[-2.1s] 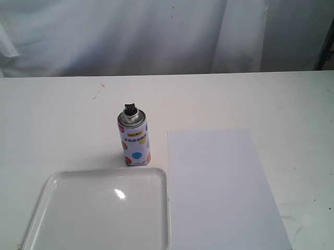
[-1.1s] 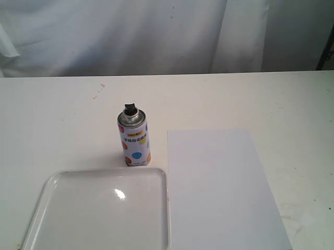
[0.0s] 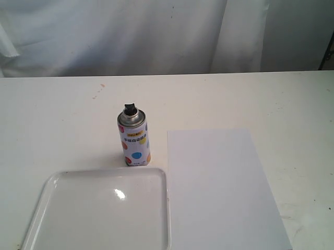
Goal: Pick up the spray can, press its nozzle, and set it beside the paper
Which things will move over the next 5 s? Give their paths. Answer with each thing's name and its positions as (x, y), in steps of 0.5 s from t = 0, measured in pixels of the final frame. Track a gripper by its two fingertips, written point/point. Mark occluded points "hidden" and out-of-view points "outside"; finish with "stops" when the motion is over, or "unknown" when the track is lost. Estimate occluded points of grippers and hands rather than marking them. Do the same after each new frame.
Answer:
robot's left gripper: outside outside outside outside (3, 103)/(3, 103) (50, 137)/(50, 137) (80, 156)/(88, 160) (63, 147)/(93, 152) (67, 126)/(98, 145) (90, 120)/(112, 146) (105, 125)/(124, 150)

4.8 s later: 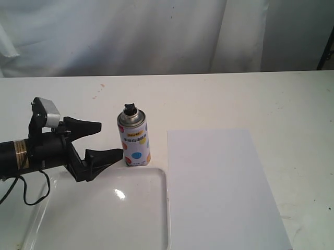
polka-dot spray can: (134, 137) (134, 137) (135, 137) (135, 137) (136, 137) (136, 137) (135, 136) (124, 113) (129, 104) (151, 112) (165, 123)
robot's left gripper: (102, 127)/(122, 153) (113, 126)/(129, 150) (132, 124)/(146, 153) (133, 127)/(149, 151) (137, 127)/(151, 150) (142, 126)/(157, 149) (147, 124)/(159, 141) (136, 104)/(146, 118) (135, 95)/(150, 112) (159, 104)/(177, 126) (162, 106)/(181, 127)

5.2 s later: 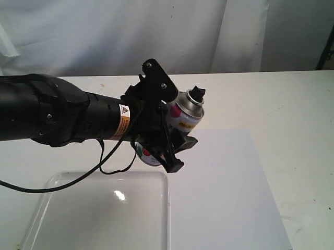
polka-dot spray can: (170, 128) (149, 111) (137, 107) (140, 115) (157, 129) (160, 131) (164, 134) (170, 137) (175, 141) (177, 145) (177, 146)
robot's left gripper: (176, 116)/(193, 141) (149, 101)/(170, 120) (135, 91)/(146, 119) (143, 104)/(149, 133) (153, 113)/(159, 142) (156, 119)/(162, 148) (155, 121)/(162, 150) (165, 135)/(168, 165) (168, 127)/(173, 156) (170, 133)/(178, 162) (171, 134)/(179, 163)
robot's right gripper: outside outside outside outside (332, 149)/(332, 149) (251, 142)/(251, 142) (220, 145)/(220, 145) (208, 148)/(208, 148) (208, 149)/(208, 149) (207, 147)/(207, 147) (199, 151)/(199, 151)

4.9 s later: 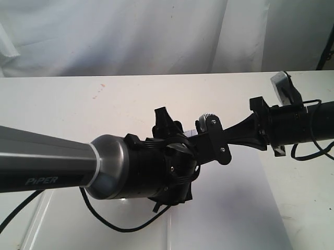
polka-dot spray can: (177, 146) (175, 146) (175, 145) (156, 119) (138, 95) (139, 102) (147, 60) (88, 113) (97, 165) (110, 174) (124, 171)
robot's left gripper: (171, 134)/(180, 162) (169, 135)/(178, 163) (169, 135)/(178, 163) (155, 114)/(174, 137) (134, 88)/(159, 106) (139, 93)/(165, 110) (147, 54)/(178, 69) (102, 101)/(125, 117) (113, 147)/(132, 170) (125, 157)/(142, 181) (138, 162)/(153, 183)
robot's right gripper: (203, 149)/(203, 149) (198, 153)/(198, 153) (200, 154)/(200, 154) (244, 126)/(244, 126) outside outside outside outside outside outside outside

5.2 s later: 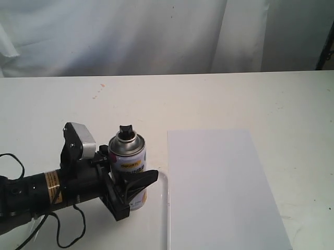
polka-dot spray can: (129, 169) (125, 166) (121, 167) (118, 171) stops
robot's left gripper: (142, 155)/(157, 175) (141, 153)/(157, 174) (119, 140)/(134, 159) (135, 159)/(143, 181) (135, 157)/(143, 178) (135, 158)/(143, 180) (134, 155)/(143, 177) (128, 138)/(146, 167) (100, 61)/(109, 72) (58, 34)/(58, 34) outside

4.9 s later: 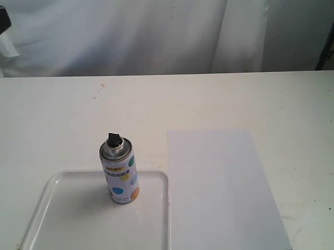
robot's left gripper: (1, 13)/(1, 13) outside outside outside outside stops

